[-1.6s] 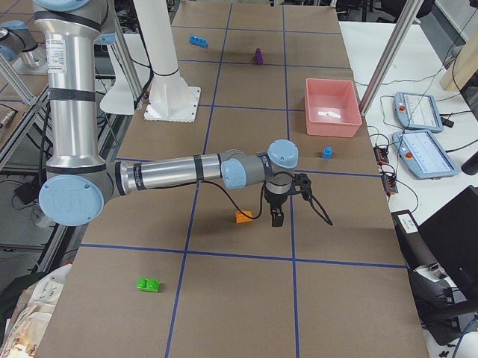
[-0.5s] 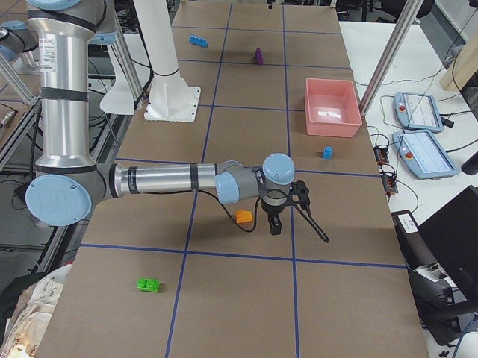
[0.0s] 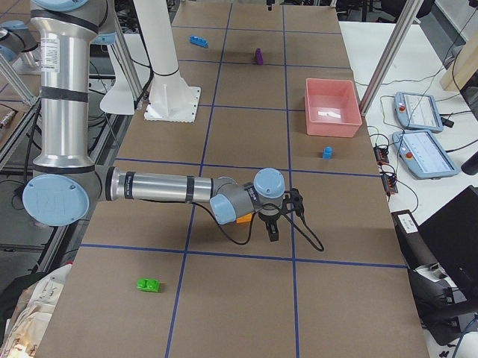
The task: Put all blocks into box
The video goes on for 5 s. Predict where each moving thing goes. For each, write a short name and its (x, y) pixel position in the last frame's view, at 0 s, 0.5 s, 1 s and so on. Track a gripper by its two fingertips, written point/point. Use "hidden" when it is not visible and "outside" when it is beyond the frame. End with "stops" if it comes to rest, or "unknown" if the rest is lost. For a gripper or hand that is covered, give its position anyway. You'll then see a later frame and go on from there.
orange block: (243, 216) (243, 216) (243, 216) (243, 216) (243, 216) (256, 200) (288, 157) (321, 115) (321, 114) (319, 116) (317, 119)
robot's left gripper: (272, 5)/(269, 11) (272, 5)/(269, 11) (272, 5)/(269, 11) (272, 4)/(269, 11) (272, 4)/(268, 11) (270, 6)/(267, 12) (269, 12)/(265, 17) (271, 20)/(265, 23) (270, 23)/(262, 26) (261, 36)/(252, 37) (258, 45)/(247, 47)
robot's right gripper: (267, 213)/(272, 235) (264, 200)/(267, 221) (251, 202)/(254, 223) (244, 204)/(247, 224) (242, 210)/(244, 223) (245, 205)/(247, 212) (281, 160)/(282, 167) (319, 113)/(318, 119) (332, 102)/(331, 107) (325, 102)/(323, 106) (320, 101)/(319, 108)

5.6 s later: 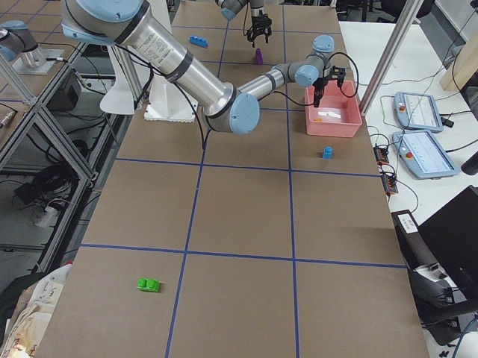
purple block: (258, 57) (258, 57) (259, 57) (261, 56) (264, 55) (271, 57) (288, 64) (305, 71) (316, 81) (317, 94) (318, 99)
robot's left gripper: (266, 44)/(254, 48) (265, 50)/(252, 54) (265, 54)/(253, 57) (263, 55)/(254, 58) (261, 54)/(256, 55) (270, 55)/(267, 58) (286, 66)/(285, 69) (305, 72)/(305, 75) (317, 78)/(317, 81) (321, 79)/(322, 83) (324, 73)/(325, 81)
robot's right gripper: (319, 93)/(316, 107) (317, 98)/(314, 113) (316, 105)/(312, 122) (315, 109)/(311, 125) (315, 110)/(311, 126) (319, 127)/(314, 143) (328, 143)/(324, 158) (333, 143)/(330, 157) (330, 141)/(327, 155) (330, 143)/(327, 156) (329, 149)/(327, 157)

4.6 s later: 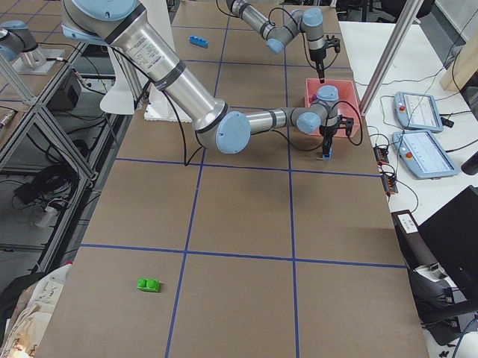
small blue block: (327, 153) (331, 148) (332, 139) (329, 121) (325, 106) (319, 108) stops
robot's left gripper: (322, 79)/(322, 83) (326, 69)/(327, 77) (315, 53)/(315, 59) (297, 40)/(295, 46) (276, 34)/(273, 39) (253, 29)/(249, 37) (240, 31)/(234, 38) (227, 33)/(221, 40) (213, 35)/(205, 42) (202, 39)/(194, 45) (202, 39)/(194, 46)
robot's right gripper: (330, 144)/(327, 157) (330, 149)/(329, 155) (343, 129)/(342, 134) (340, 104)/(338, 109) (327, 102)/(325, 107) (328, 92)/(323, 105) (331, 96)/(326, 111) (301, 136)/(299, 152) (285, 154)/(285, 170) stops

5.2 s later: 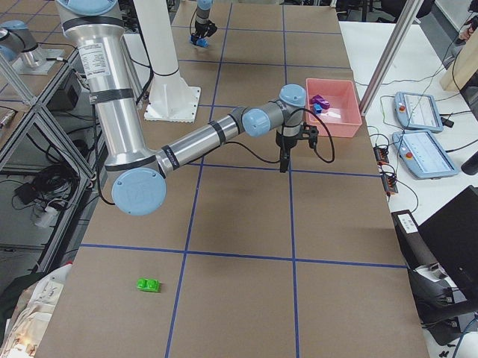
long blue block: (199, 42) (198, 42) (201, 44) (220, 49) (250, 54) (280, 59) (304, 68) (326, 76) (329, 85) (330, 93) (332, 100)
robot's left gripper: (202, 39)/(194, 46) (199, 42)/(196, 45) (199, 43)/(197, 46) (218, 53)/(216, 56) (249, 55)/(248, 58) (280, 60)/(280, 63) (310, 70)/(311, 73) (326, 77)/(328, 80) (331, 76)/(333, 83) stops
robot's right gripper: (283, 155)/(283, 172) (282, 157)/(282, 174) (275, 168)/(276, 186) (263, 192)/(266, 211) (238, 218)/(240, 239) (215, 235)/(214, 258) (192, 256)/(189, 280) (176, 266)/(172, 291) (176, 266)/(168, 291) (170, 269)/(161, 295) (161, 273)/(151, 299)

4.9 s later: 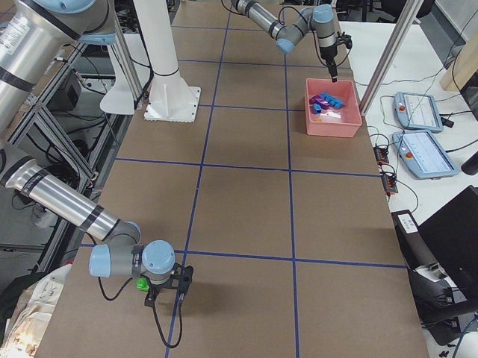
green block: (148, 285) hidden hidden hidden hidden (301, 154) (311, 127) (322, 99) (319, 94) (311, 98) (311, 98)
robot's left gripper: (331, 74)/(334, 83) (331, 74)/(334, 83) (331, 74)/(334, 83) (332, 69)/(335, 78) (329, 49)/(329, 60) (326, 21)/(324, 31) (321, 2)/(317, 10) outside/(310, 3) outside/(308, 2) outside outside
robot's right gripper: (162, 273)/(153, 298) (157, 273)/(148, 298) (154, 277)/(150, 288) (176, 255)/(174, 264) (251, 211)/(250, 220) (303, 147)/(302, 154) (318, 100)/(317, 105) (329, 90)/(327, 95) (327, 80)/(324, 88) (329, 95)/(323, 112) (308, 164)/(305, 187)

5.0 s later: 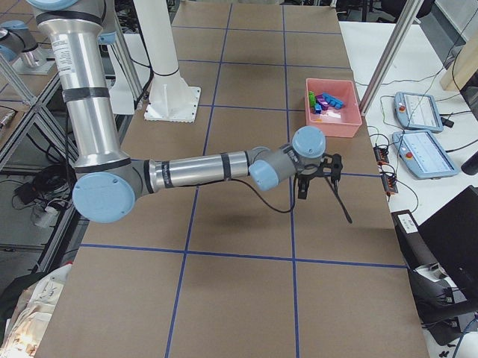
robot's right gripper: (305, 169)/(303, 192) (272, 218)/(272, 244) (261, 226)/(261, 252) (259, 228)/(258, 254) (257, 231)/(260, 257) (256, 226)/(259, 252) (254, 227)/(257, 253) (254, 227)/(256, 253) (254, 229)/(256, 255) (256, 227)/(258, 253) (256, 226)/(259, 252)

